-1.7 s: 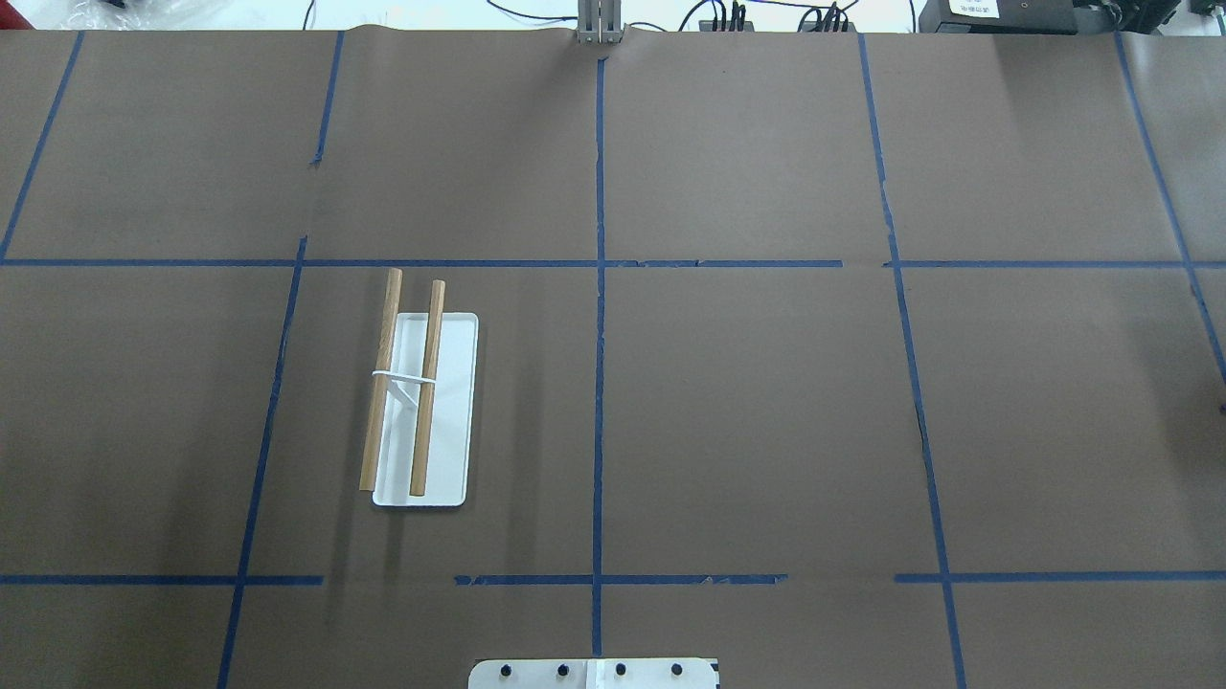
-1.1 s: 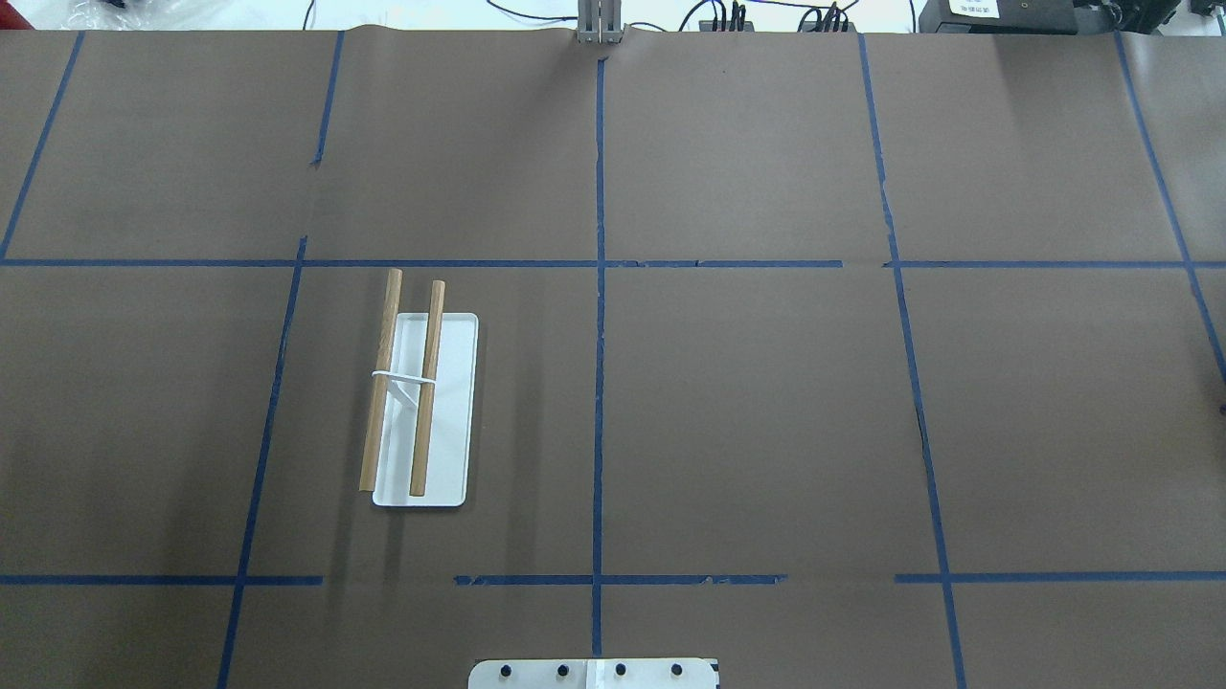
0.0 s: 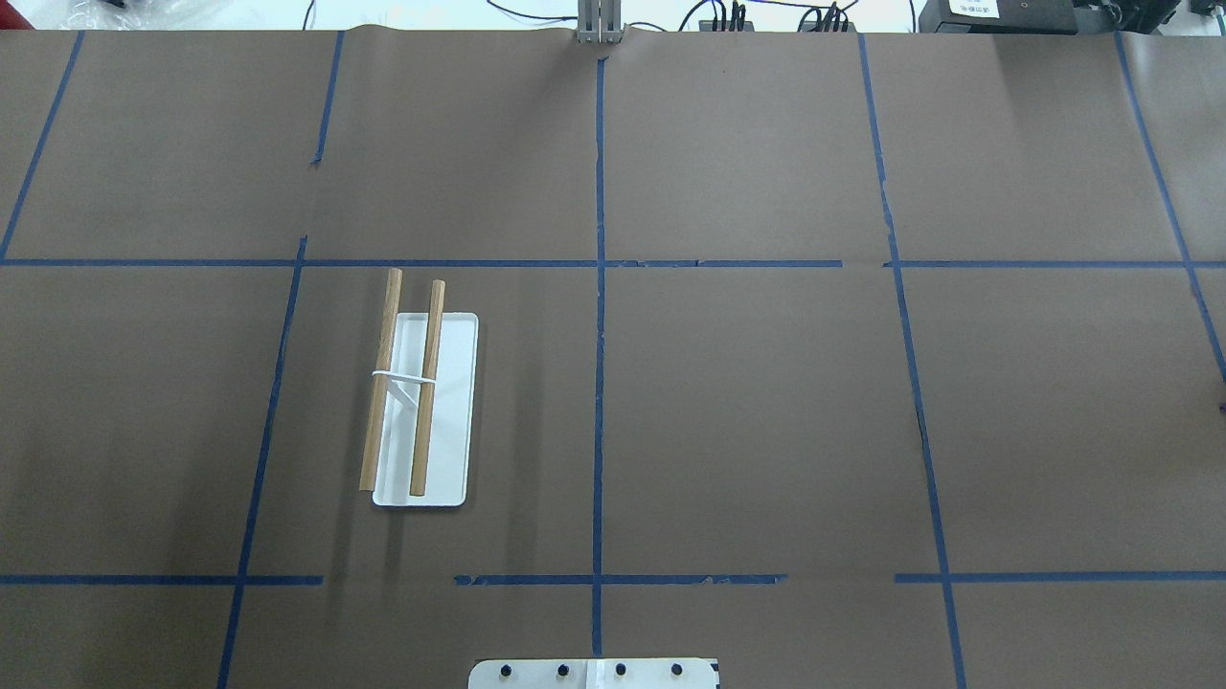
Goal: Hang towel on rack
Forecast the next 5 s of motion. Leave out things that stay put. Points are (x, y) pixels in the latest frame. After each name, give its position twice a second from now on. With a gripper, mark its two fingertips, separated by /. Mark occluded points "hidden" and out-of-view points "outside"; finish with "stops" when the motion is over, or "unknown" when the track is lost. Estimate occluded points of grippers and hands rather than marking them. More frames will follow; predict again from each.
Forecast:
purple towel: hidden hidden hidden (1220, 354) (1220, 291) (1118, 164) (969, 54) (800, 84) (649, 131) (582, 187) (535, 228)
robot's left gripper: outside outside outside outside outside outside outside outside (81, 82)/(104, 30) (298, 143)/(325, 78) (386, 183)/(418, 111)
robot's right gripper: outside outside outside outside outside outside (967, 60)/(978, 56) (763, 94)/(776, 90) (661, 154)/(674, 150) (568, 228)/(580, 221) (550, 255)/(562, 248)

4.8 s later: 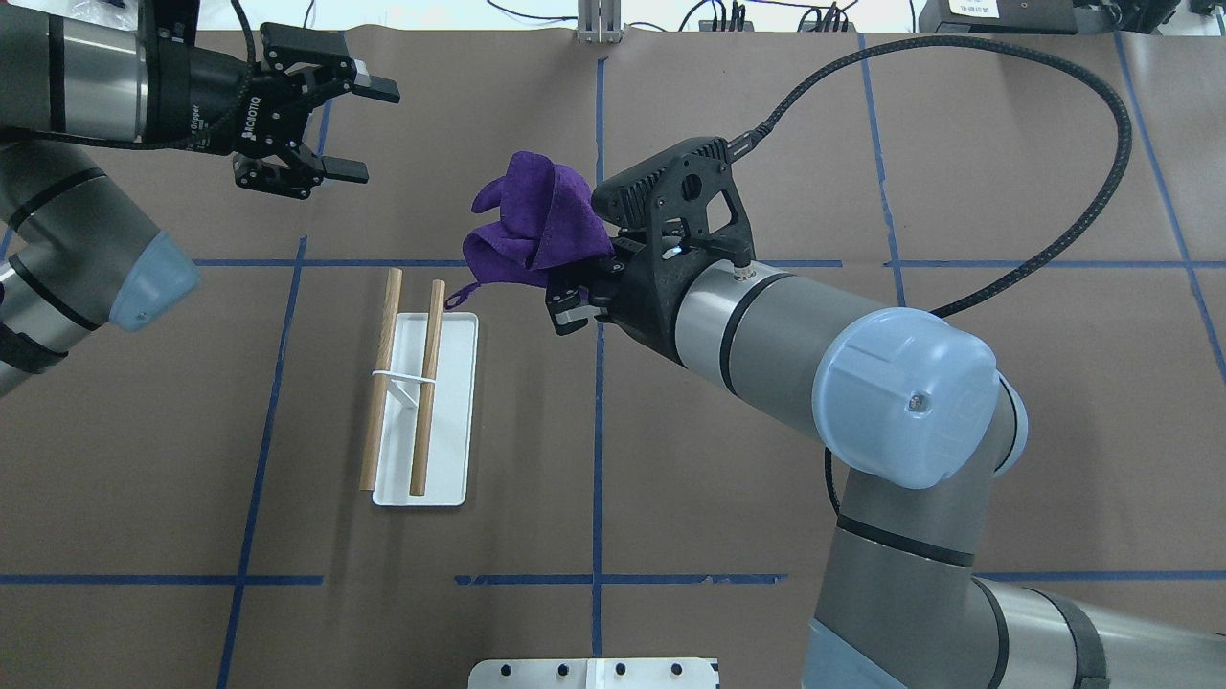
purple towel: (538, 224) (527, 233) (519, 232) (518, 233) (517, 233) (515, 235) (481, 261) (500, 299) (532, 279) (539, 243) (534, 250)
robot's left gripper: (368, 170)/(398, 98) (427, 208)/(465, 135) (457, 231)/(497, 152) (471, 234)/(509, 160) (495, 215)/(508, 190) (499, 205)/(500, 203) (495, 204)/(496, 202) (493, 201)/(494, 199) (501, 186)/(502, 184) (524, 141)/(526, 138) (522, 123)/(523, 119)
robot's right gripper: (553, 249)/(565, 243) (542, 259)/(555, 252) (533, 258)/(546, 251) (532, 257)/(545, 250) (533, 256)/(546, 249) (529, 261)/(544, 253) (508, 277)/(582, 245) (618, 327)/(701, 280) (824, 328)/(896, 280) (1049, 232)/(1116, 189) (1208, 250)/outside

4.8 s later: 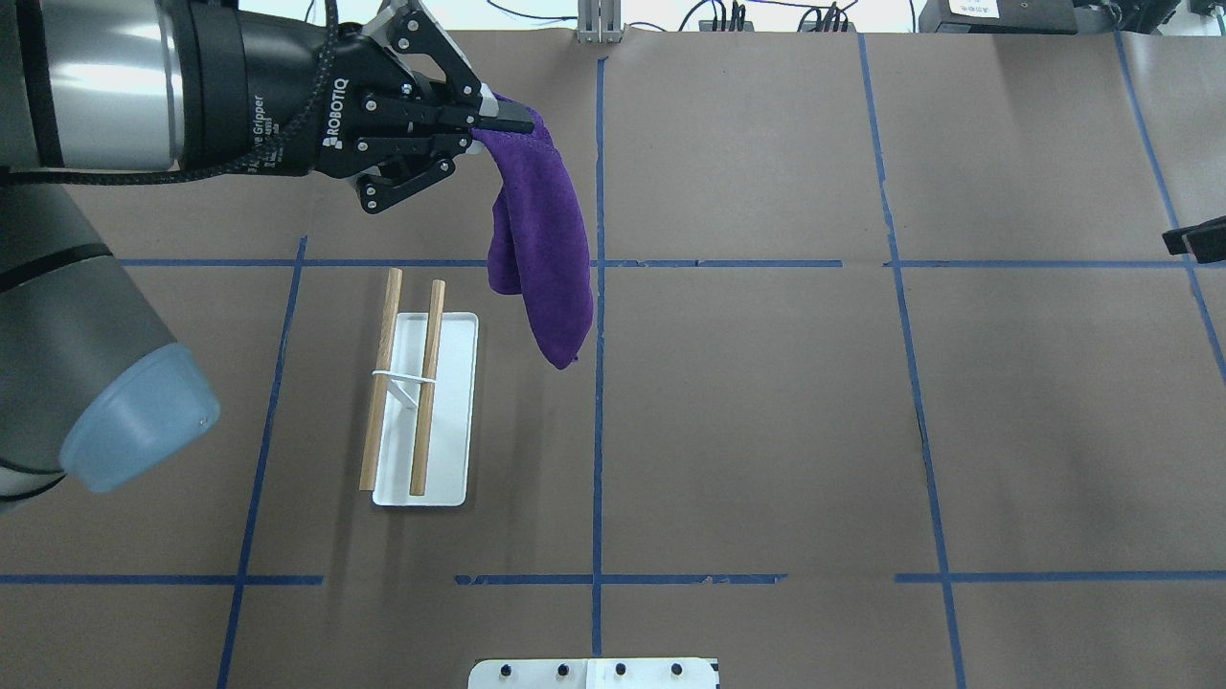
purple towel: (542, 234) (517, 283) (492, 333) (466, 383) (425, 371) (400, 364) (413, 373) stops
robot's left gripper: (524, 125)/(525, 122) (512, 167)/(514, 164) (475, 274)/(477, 272) (415, 305)/(418, 303) (305, 284)/(308, 282) (244, 305)/(246, 304) (223, 337)/(257, 321) (167, 323)/(263, 302) (97, 234)/(206, 243) outside/(110, 189) outside
robot's right gripper: (1164, 237)/outside outside outside outside outside outside outside outside outside outside outside

